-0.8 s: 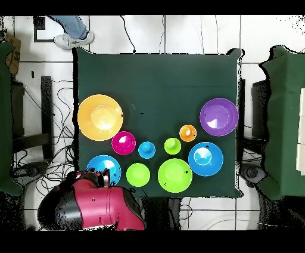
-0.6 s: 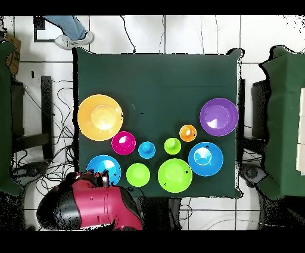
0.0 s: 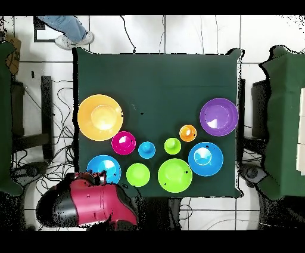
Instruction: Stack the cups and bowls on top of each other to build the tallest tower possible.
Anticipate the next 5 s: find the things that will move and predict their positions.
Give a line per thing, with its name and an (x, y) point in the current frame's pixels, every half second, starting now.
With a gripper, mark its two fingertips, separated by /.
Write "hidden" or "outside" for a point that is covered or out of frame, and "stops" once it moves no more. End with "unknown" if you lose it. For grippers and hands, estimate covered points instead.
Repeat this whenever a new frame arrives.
gripper: (94, 170)/(105, 170) (90, 170)/(100, 170) (96, 168)/(106, 168) (104, 164)/(114, 164) (113, 162)/(122, 163) (119, 159)/(128, 160) (121, 155)/(129, 156) (120, 149)/(127, 154) (120, 144)/(127, 150) (127, 142)/(133, 148) (128, 146)/(134, 152)

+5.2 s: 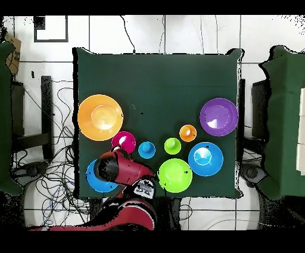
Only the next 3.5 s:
small pink bowl: (123, 143) (119, 148) (118, 150) (117, 149) (117, 146) (121, 143) (117, 145) (117, 145)
gripper: (126, 148)/(132, 155) (123, 152)/(129, 158) (123, 152)/(129, 158) (123, 149)/(129, 155) (120, 147)/(126, 153) (120, 146)/(126, 153) (122, 146)/(128, 152) (125, 145)/(131, 151)

